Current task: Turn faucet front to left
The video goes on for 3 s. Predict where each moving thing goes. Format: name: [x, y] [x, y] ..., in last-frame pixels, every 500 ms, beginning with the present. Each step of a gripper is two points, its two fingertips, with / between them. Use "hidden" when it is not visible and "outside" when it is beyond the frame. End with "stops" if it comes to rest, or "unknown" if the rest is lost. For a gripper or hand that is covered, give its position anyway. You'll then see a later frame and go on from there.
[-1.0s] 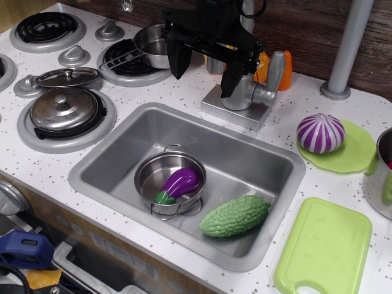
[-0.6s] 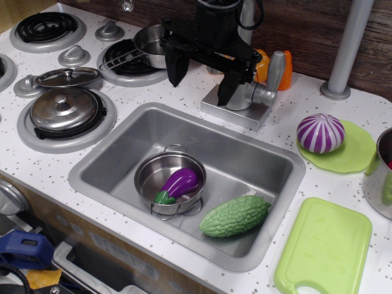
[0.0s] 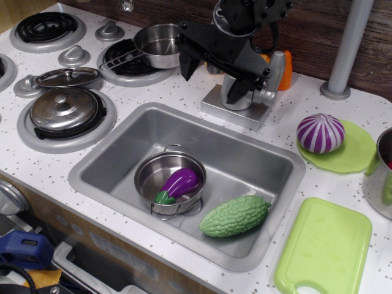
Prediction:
gray faucet spout: [233, 37] [230, 35] [224, 31] [218, 25] [217, 22] stops
black robot gripper: [187, 81]/[230, 104] [175, 64]/[217, 84] [168, 54]/[203, 66] [140, 44]/[174, 55] [143, 40]/[182, 53] [145, 28]/[179, 37] [141, 18]/[174, 30]

